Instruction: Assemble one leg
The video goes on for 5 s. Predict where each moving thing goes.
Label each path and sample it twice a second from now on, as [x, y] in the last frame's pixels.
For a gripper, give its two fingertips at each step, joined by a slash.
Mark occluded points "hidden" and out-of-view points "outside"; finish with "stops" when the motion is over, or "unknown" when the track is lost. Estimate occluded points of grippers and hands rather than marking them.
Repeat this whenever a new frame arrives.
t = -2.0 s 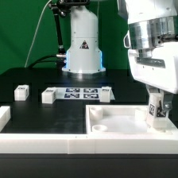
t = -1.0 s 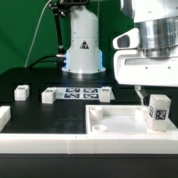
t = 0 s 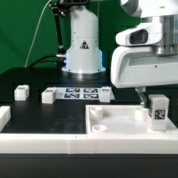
gripper: [149, 107]/outside [153, 107]/[168, 106] [149, 107]/[164, 107] [148, 106]/[161, 109] [155, 105]/[161, 110] [154, 104]/[165, 111] [148, 104]/[176, 110] [146, 107]/outside [145, 108]/outside [150, 108]/[166, 108] [150, 107]/[164, 109]

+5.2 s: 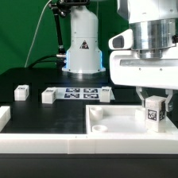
gripper: [151, 107]/[164, 109] [159, 107]/[166, 110] [157, 106]/[168, 112] [150, 106]/outside [146, 108]/outside [144, 110]/[175, 106] [151, 110]/[168, 107] [151, 109]/[166, 108] [148, 108]/[163, 109] [149, 107]/[159, 110] [153, 106]/[155, 110]

